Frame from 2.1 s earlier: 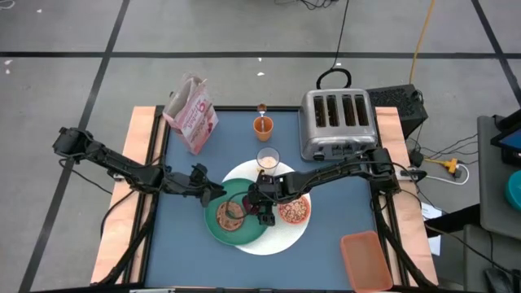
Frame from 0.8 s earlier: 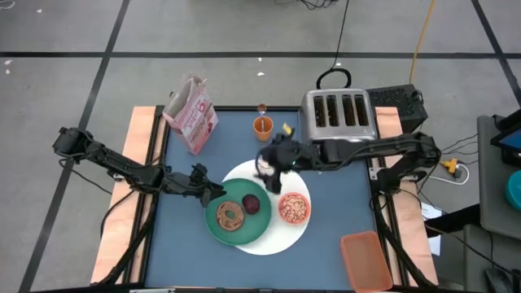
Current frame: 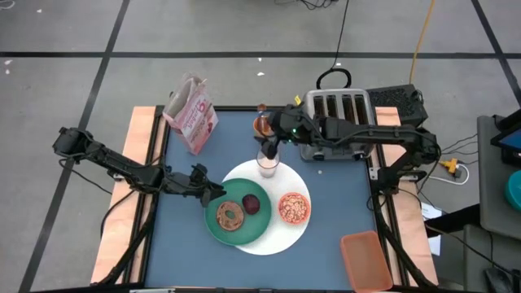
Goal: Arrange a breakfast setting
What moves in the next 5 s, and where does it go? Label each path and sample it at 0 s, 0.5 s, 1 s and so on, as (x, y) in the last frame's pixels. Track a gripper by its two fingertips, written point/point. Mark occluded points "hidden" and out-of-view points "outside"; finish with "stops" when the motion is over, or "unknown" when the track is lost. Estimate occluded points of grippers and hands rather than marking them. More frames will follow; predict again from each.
robot's right gripper: (254, 137)/(265, 120) (263, 116)/(277, 106) (260, 120)/(274, 111) (256, 122)/(270, 114) (254, 118)/(268, 112) (252, 115)/(267, 110) (253, 114)/(266, 109) (256, 114)/(265, 110) (258, 113)/(264, 110) stops

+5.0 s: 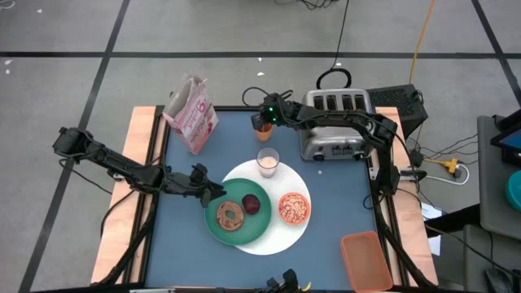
metal spoon: (262, 118) (263, 119) (264, 120) (264, 115) (275, 107) (290, 114) (309, 142) (313, 169) (318, 190) (321, 198) (324, 199)
robot's right gripper: (260, 112)/(262, 111) (261, 111)/(261, 111) (260, 111)/(260, 111) (258, 108)/(259, 108) (265, 94)/(265, 94) (292, 93)/(293, 93) (305, 128)/(305, 128) (311, 156)/(311, 155) (315, 179)/(316, 179) (317, 187)/(317, 187) (321, 188)/(321, 188)

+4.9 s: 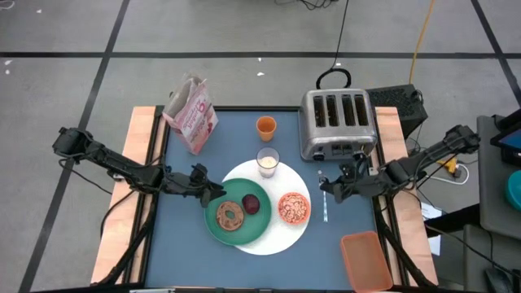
robot's right gripper: (321, 189)/(321, 188) (320, 190)/(320, 189) (318, 194)/(318, 193) (316, 196)/(316, 196) (317, 197)/(317, 197) (318, 197)/(318, 197) (317, 197)/(317, 197) (316, 197)/(317, 197) (315, 196)/(319, 198) (322, 196)/(327, 197) (326, 192)/(331, 193)

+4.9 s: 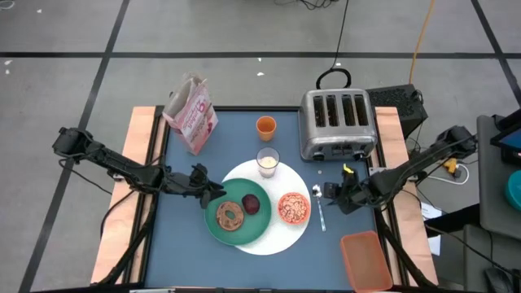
robot's left gripper: (224, 188)/(227, 194) (224, 188)/(227, 194) (229, 184)/(229, 192) (221, 169)/(221, 178) (214, 167)/(214, 170) (205, 158)/(205, 158) (205, 156)/(205, 156) (207, 157)/(207, 158) (200, 154)/(200, 155) (201, 162)/(201, 162) (203, 164)/(203, 164)
robot's right gripper: (327, 193)/(331, 193) (320, 193)/(323, 193) (312, 184)/(313, 183) (324, 171)/(324, 171) (334, 164)/(334, 164) (339, 156)/(339, 156) stops

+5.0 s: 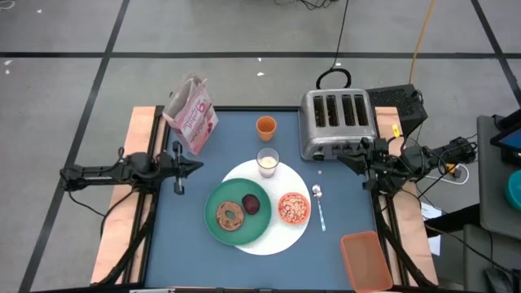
robot's right gripper: (337, 158)/(337, 158) (337, 158)/(337, 158) (332, 159)/(332, 159) (323, 163)/(323, 163) (336, 159)/(336, 159) (333, 164)/(333, 164) (329, 170)/(329, 170) (326, 173)/(326, 173) stops

